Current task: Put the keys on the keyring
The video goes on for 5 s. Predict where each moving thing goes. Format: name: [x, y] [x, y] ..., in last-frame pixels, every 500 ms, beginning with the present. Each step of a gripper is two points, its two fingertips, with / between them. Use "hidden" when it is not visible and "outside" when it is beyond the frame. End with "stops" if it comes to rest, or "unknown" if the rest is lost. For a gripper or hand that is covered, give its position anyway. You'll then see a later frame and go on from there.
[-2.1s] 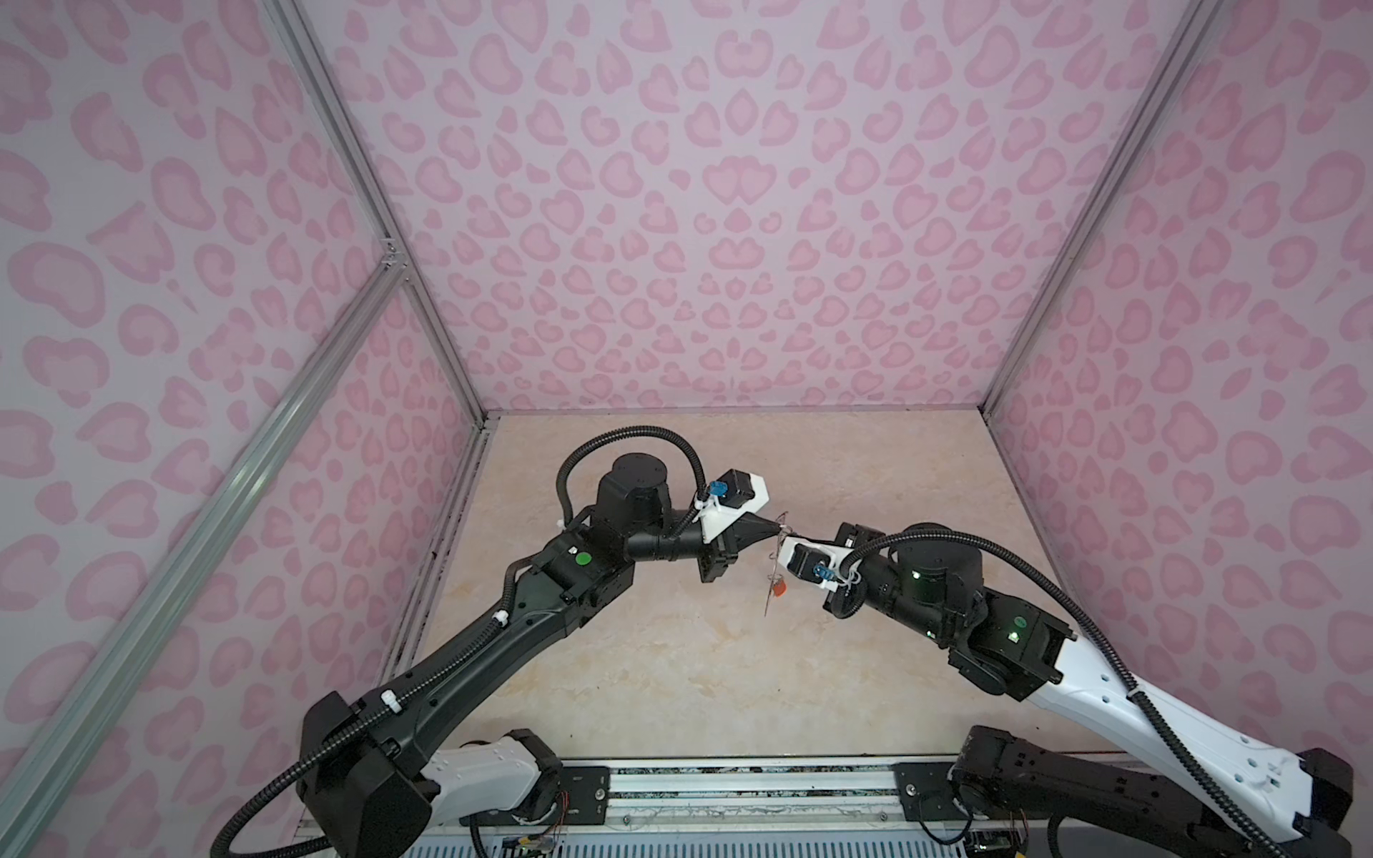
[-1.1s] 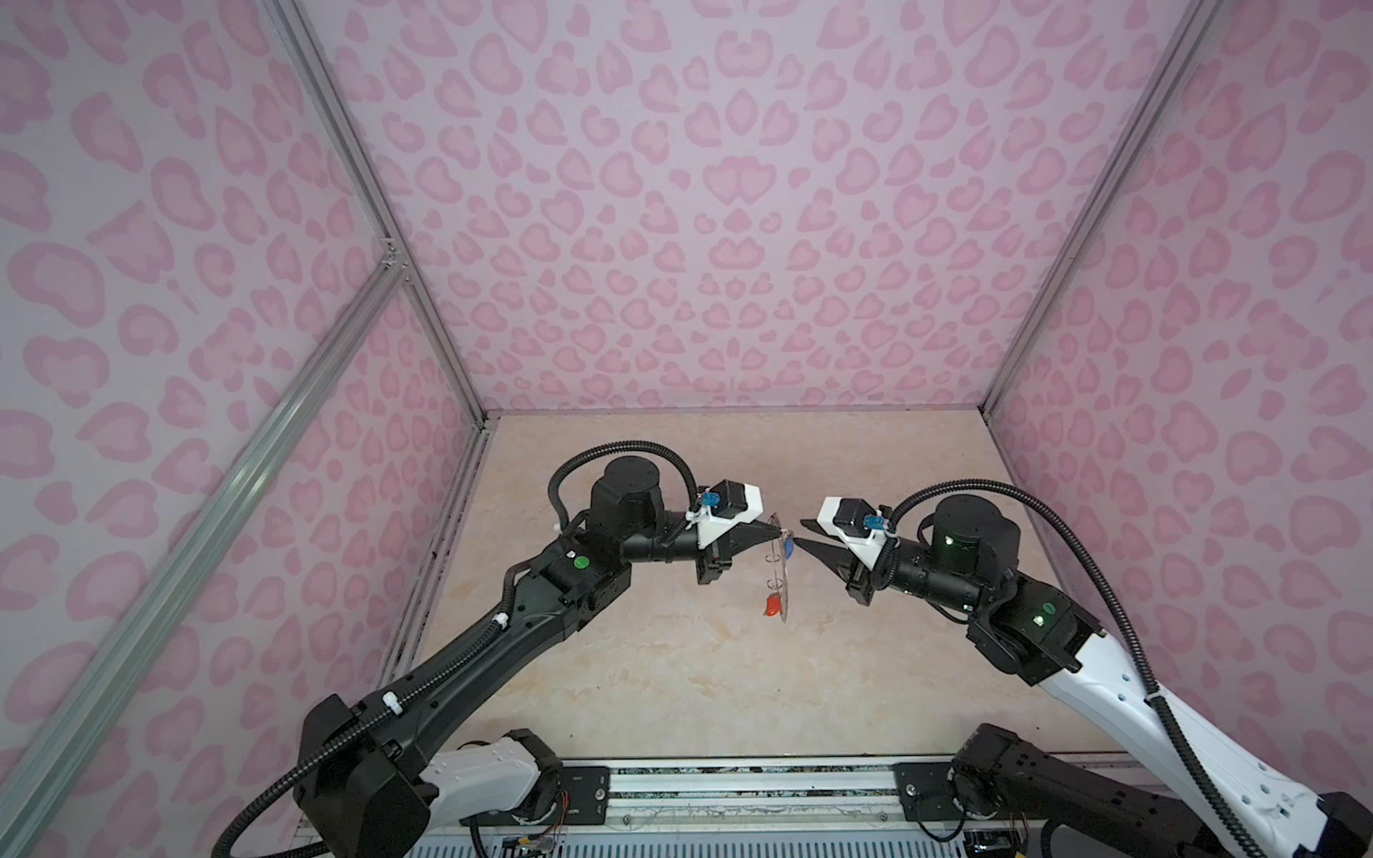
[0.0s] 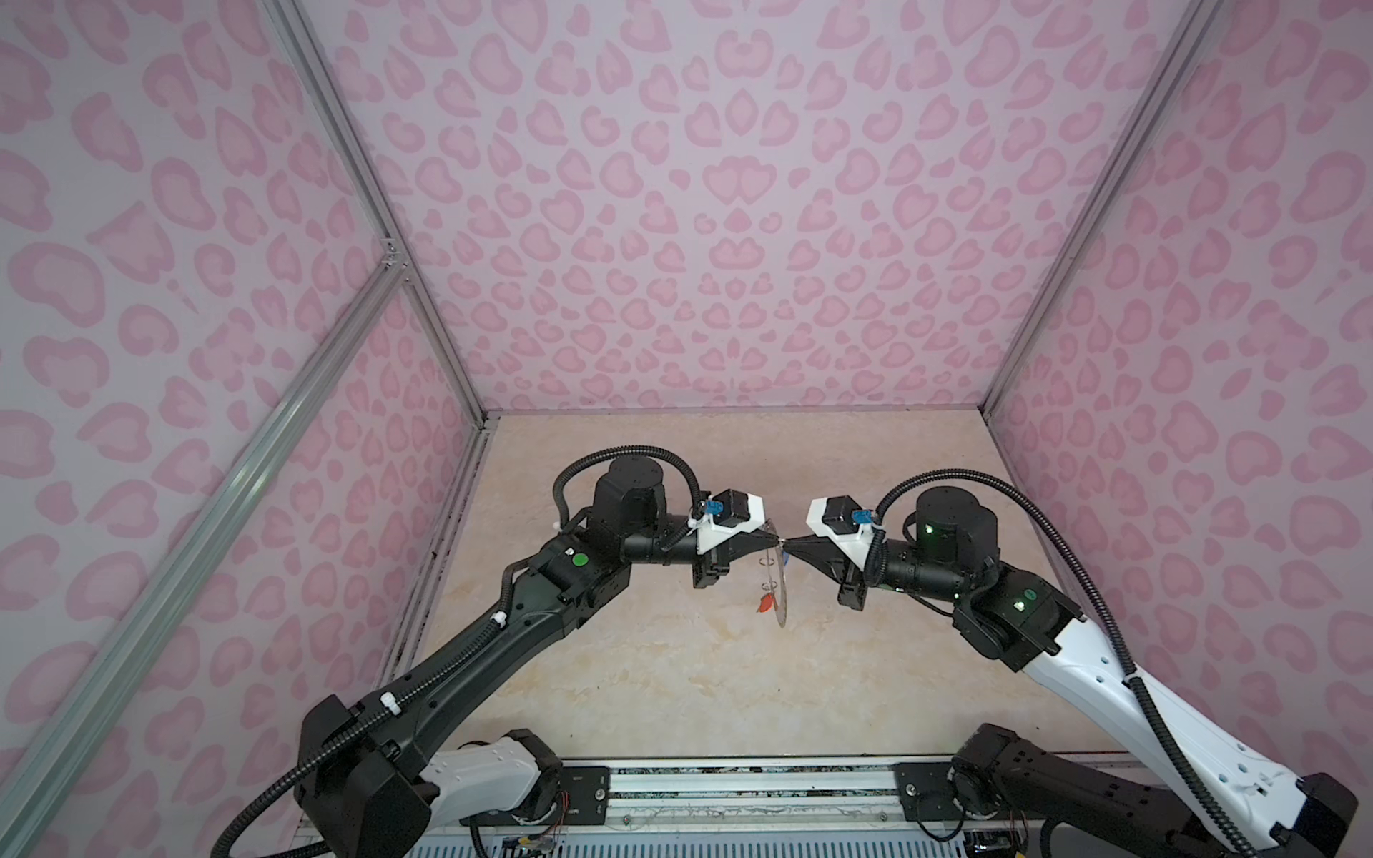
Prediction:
large flat metal keyring: [779, 575] [775, 588] [778, 598] [777, 608] [779, 599] [783, 575] [781, 556] stops
key with red tag: [766, 601] [785, 607] [781, 616] [786, 628] [780, 617] [768, 590] [772, 581] [770, 580] [767, 581] [759, 585] [756, 590]
key with blue tag: [783, 558] [792, 571] [798, 583] [795, 595] [794, 584] [794, 556] [789, 536] stops
robot's left gripper: [777, 540]/[777, 542] [769, 539]/[770, 561] [784, 547]/[784, 567] [787, 562]/[786, 571] [784, 573]/[784, 573] [783, 539]/[783, 540] [787, 523]/[787, 524] stops
robot's right gripper: [785, 545]/[785, 545] [791, 557]/[791, 557] [793, 570]/[793, 569] [791, 581]/[791, 581] [800, 583]/[804, 562] [807, 562]/[813, 549] [803, 540]/[808, 529] [798, 531]/[802, 523] [793, 526]/[793, 525] [786, 526]/[787, 525] [803, 538]/[811, 522]

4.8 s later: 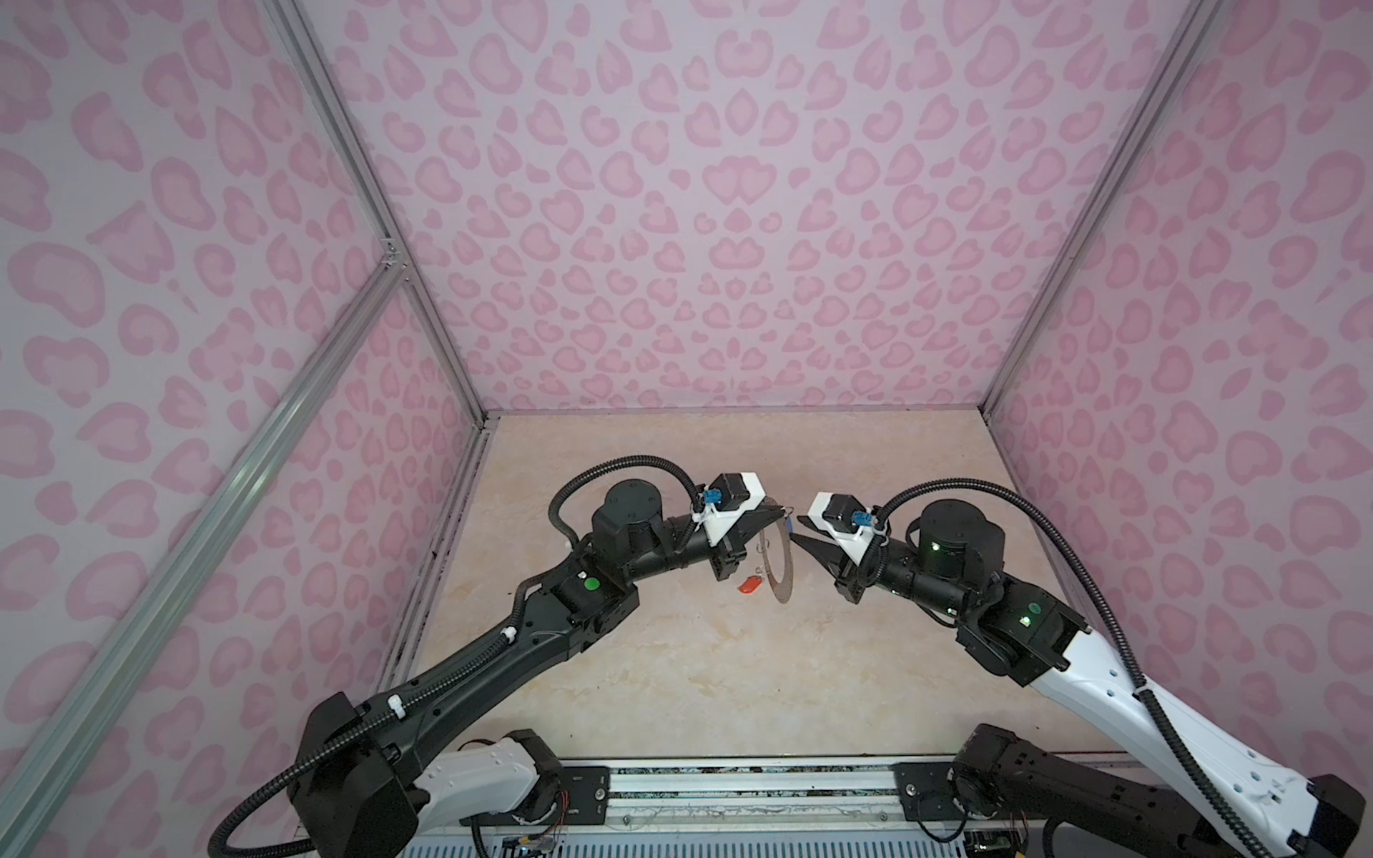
large flat metal keyring: [775, 551] [778, 567] [782, 569] [783, 574] [779, 581] [775, 589] [772, 592] [770, 593] [774, 578] [778, 551] [792, 564]
key with red tag: [751, 581] [763, 603] [773, 592] [771, 600] [769, 611] [767, 620] [766, 617] [766, 625] [744, 578] [756, 571] [782, 603]
key with blue tag: [785, 528] [785, 547] [792, 560] [790, 560] [789, 568] [788, 579] [785, 586] [783, 586] [783, 560] [787, 536] [792, 547]
robot's left gripper: [782, 510]/[783, 511] [785, 530]/[785, 531] [783, 536]/[783, 537] [782, 538]/[782, 539] [777, 525]/[780, 547] [774, 544]/[775, 564] [777, 549]/[777, 564] [776, 562]/[776, 563] [773, 545]/[773, 546] [781, 518]/[782, 518] [787, 520]/[787, 521]
robot's right gripper: [791, 533]/[799, 519] [796, 539]/[801, 528] [788, 546]/[791, 535] [790, 544]/[792, 537] [791, 545]/[792, 544] [792, 554]/[792, 554] [784, 566]/[784, 566] [783, 569]/[783, 569] [804, 567]/[812, 548] [797, 549]/[808, 530] [798, 546]/[814, 521]

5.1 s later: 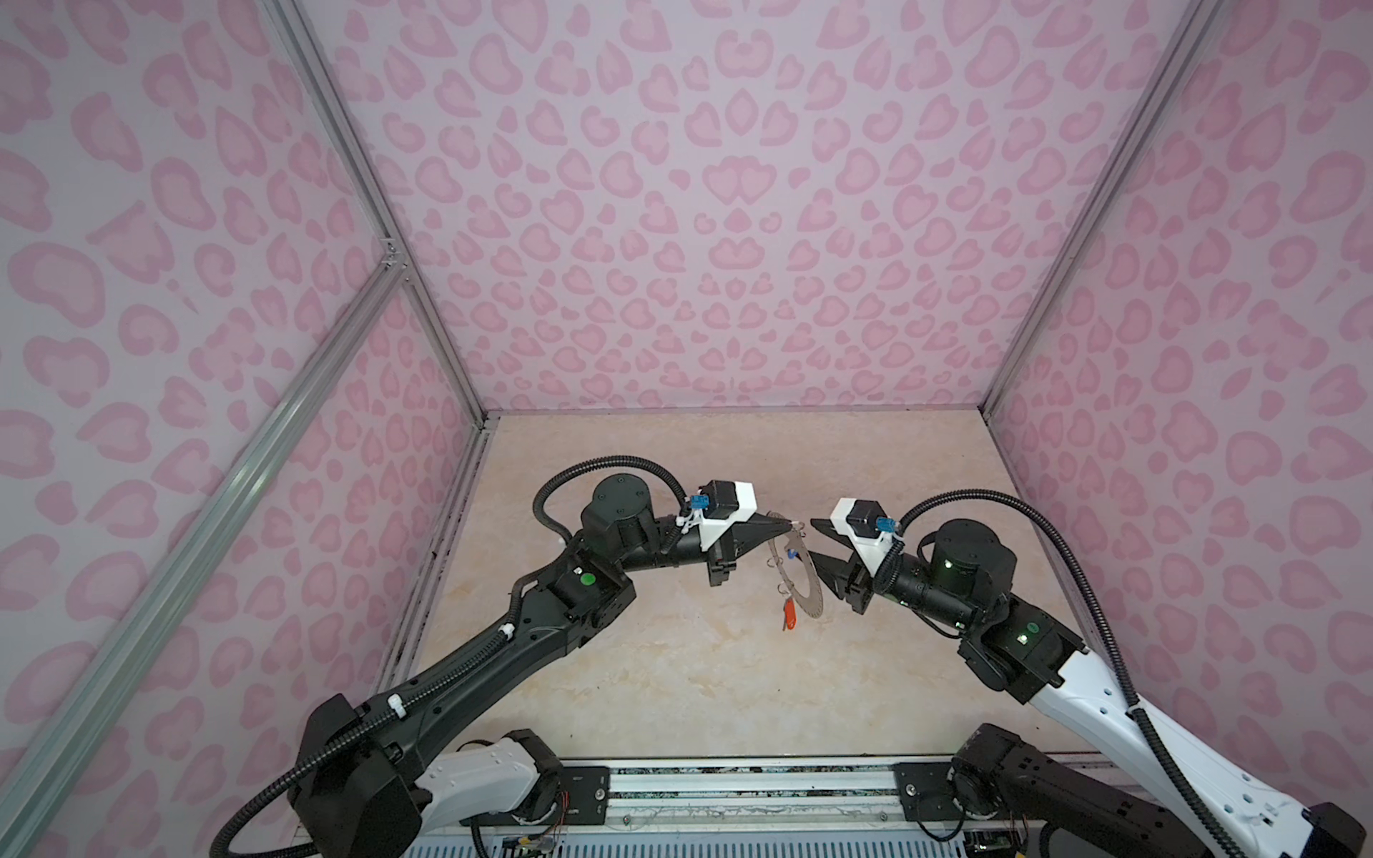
large flat metal keyring: [796, 568] [764, 560] [788, 560] [812, 560] [797, 562] [788, 571] [796, 572] [796, 569] [791, 573] [801, 582] [804, 584]
key with red tag: [787, 611] [727, 601] [765, 587] [803, 573] [789, 583] [754, 592] [807, 594] [791, 592] [796, 595] [785, 609] [789, 609]
robot's left gripper: [789, 525]/[790, 525] [793, 526]/[794, 527] [793, 524]/[793, 525] [793, 525]/[793, 526] [796, 528]/[796, 528] [798, 533]/[798, 534] [800, 532]/[800, 533] [799, 532]/[799, 533] [802, 540]/[802, 541] stops
robot's right gripper: [795, 549]/[811, 524] [777, 565]/[786, 543] [794, 557]/[807, 536] [816, 552]/[832, 529] [801, 555]/[814, 529] [791, 553]/[801, 528] [784, 558]/[789, 540] [790, 569]/[798, 539] [804, 574]/[812, 545] [800, 571]/[803, 552] [795, 581]/[798, 556]

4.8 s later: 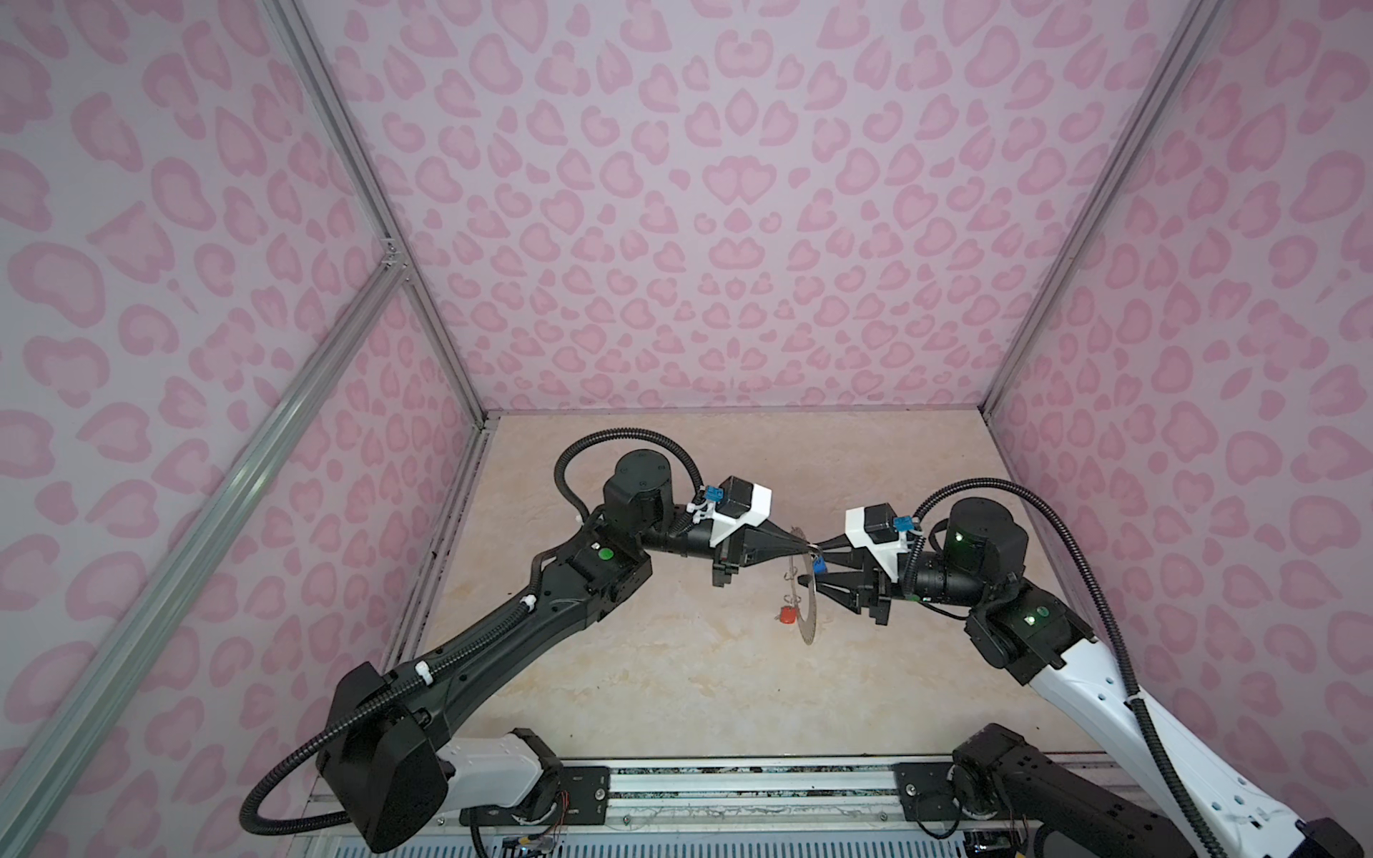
large flat metal keyring: [804, 586] [803, 582] [801, 578] [796, 576] [794, 572] [790, 572] [786, 574] [785, 574] [783, 573] [778, 574] [767, 578]
robot's left gripper: [808, 548]/[808, 549] [808, 544]/[807, 545] [807, 542]/[807, 543] [807, 542]/[807, 543] [804, 538]/[804, 539] [792, 539]/[792, 540] [787, 541]/[787, 542] [787, 543]/[787, 544] [786, 539]/[786, 540] stops
robot's right gripper: [798, 577]/[801, 552] [794, 580]/[800, 558] [789, 577]/[796, 555] [795, 568]/[798, 559] [801, 563]/[802, 562] [799, 556]/[800, 555] [801, 553]/[801, 551] [794, 553]/[794, 552] [801, 548]/[801, 547] [803, 551]/[803, 550] [796, 570]/[797, 569]

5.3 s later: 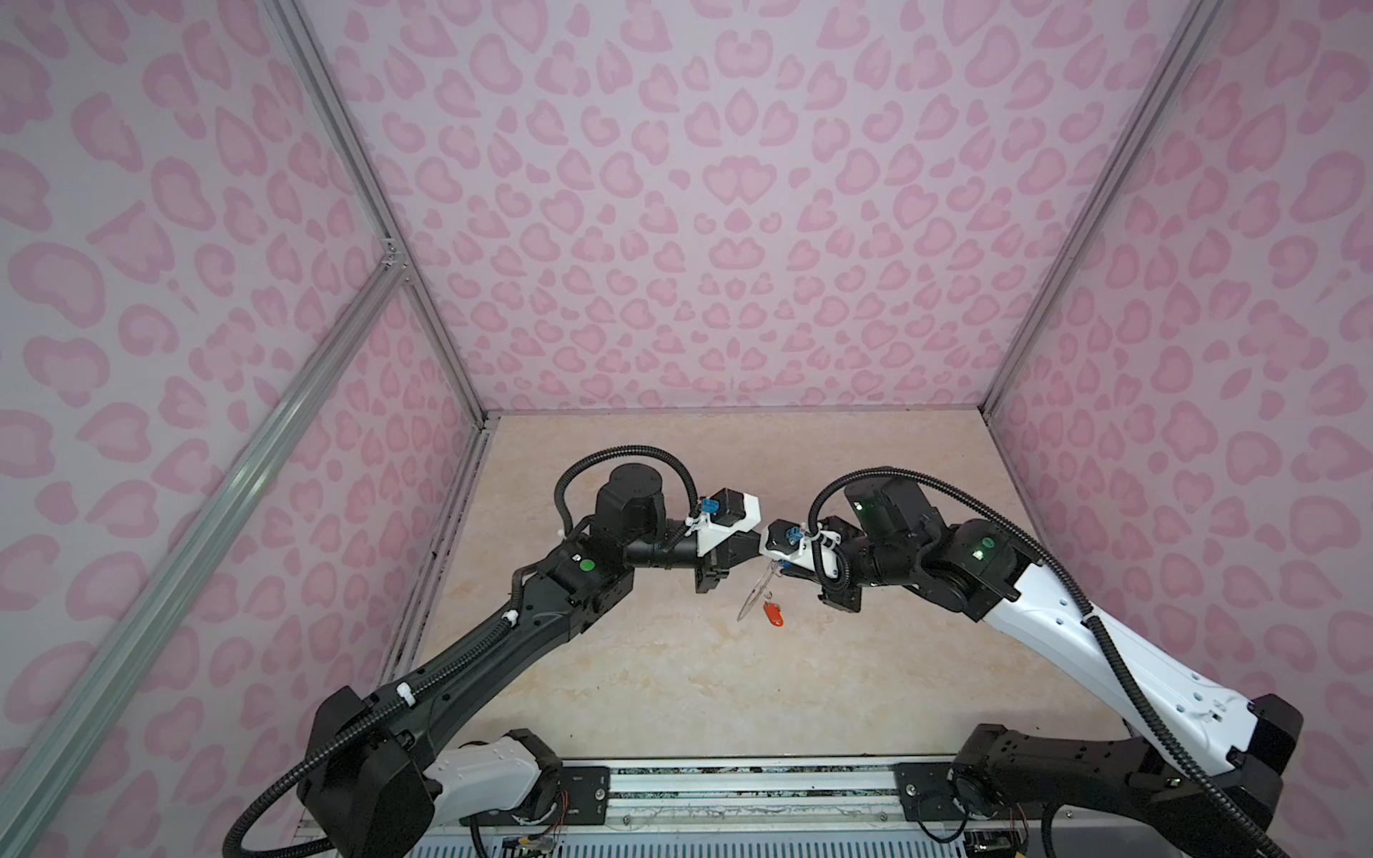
large flat metal keyring: [759, 581] [757, 568] [769, 557] [773, 549] [772, 545] [779, 547] [775, 547] [770, 549] [779, 558] [774, 562] [736, 572]
key with red tag: [772, 611] [764, 596] [764, 595] [766, 580] [769, 561] [774, 567] [764, 569] [756, 571] [773, 577] [764, 582] [750, 592]
key with blue tag: [785, 562] [777, 547] [787, 535] [790, 526] [788, 521] [793, 518] [794, 517] [794, 517] [793, 519] [783, 523] [753, 540]
robot's left gripper: [777, 543]/[777, 543] [776, 533]/[776, 533] [769, 526]/[769, 527] [771, 507]/[772, 508] [775, 508]/[776, 509] [777, 509]/[777, 509] [775, 509]/[776, 510] [774, 515]/[774, 515] [774, 525]/[774, 525] [750, 508]/[759, 527] [668, 488]/[683, 502]
robot's right gripper: [784, 572]/[784, 571] [782, 560]/[782, 559] [787, 551]/[787, 550] [785, 529]/[785, 528] [776, 528]/[776, 527] [782, 522]/[782, 522] [785, 521]/[786, 520] [789, 519]/[789, 518] [795, 522]/[796, 521] [790, 531]/[790, 530] [735, 524]/[735, 524]

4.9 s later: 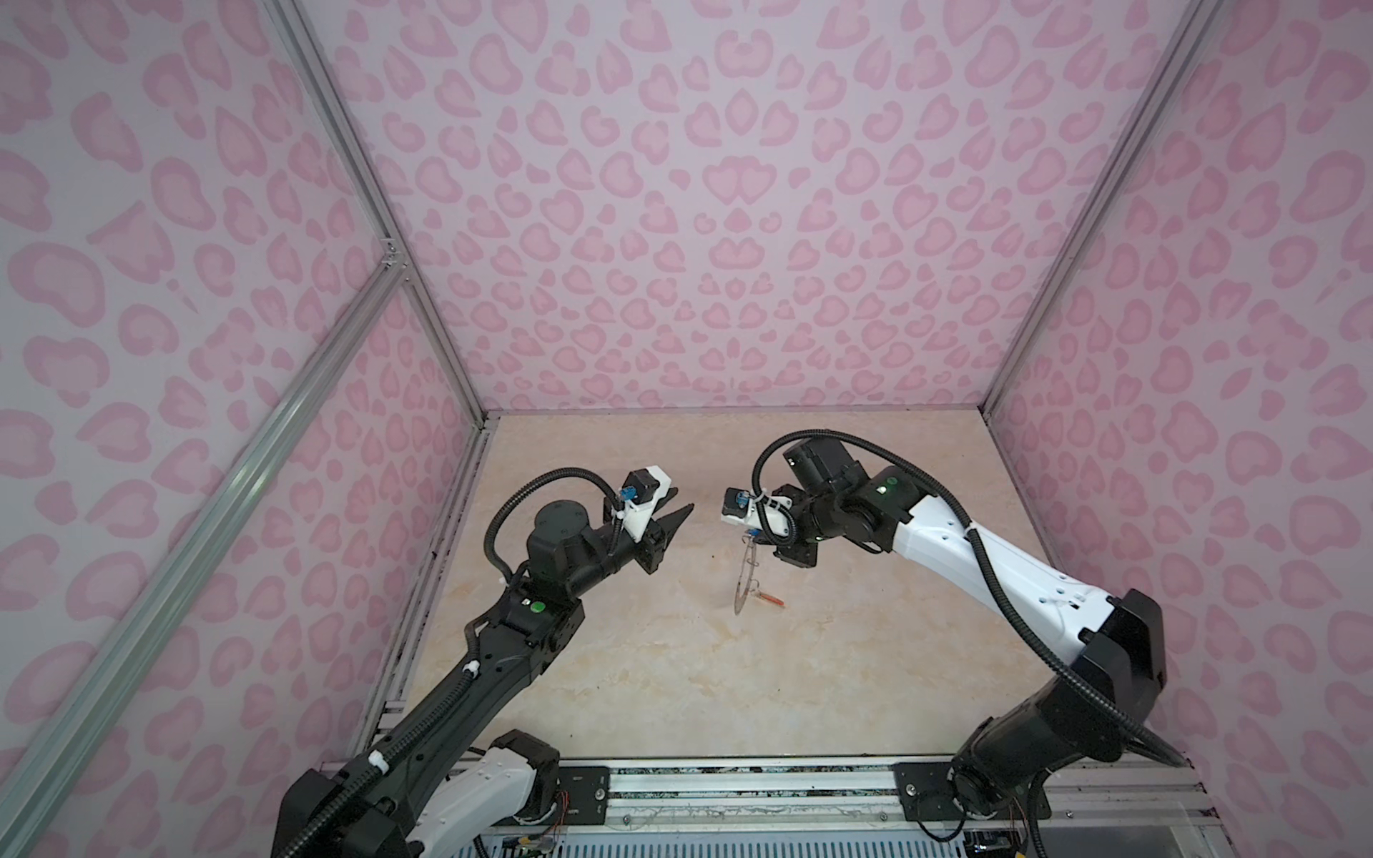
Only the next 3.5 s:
large flat metal keyring: [744, 573] [701, 571] [729, 598] [743, 605] stops
key with red tag: [768, 598] [680, 568] [691, 566] [697, 575] stops
key with blue tag: [755, 536] [742, 553] [781, 586] [800, 596] stops
robot's left gripper: [678, 492]/[693, 506] [645, 491]/[663, 502] [651, 498]/[668, 508] [657, 505]/[673, 516] [646, 504]/[665, 516] [566, 510]/[621, 523] [534, 542]/[587, 541] [532, 524]/[583, 522]
robot's right gripper: [756, 539]/[756, 538] [737, 559]/[737, 558] [785, 600]/[785, 600] [809, 608]/[809, 607] [823, 614]/[828, 581] [876, 573]/[911, 535] [869, 546]/[917, 531] [885, 526]/[935, 519]

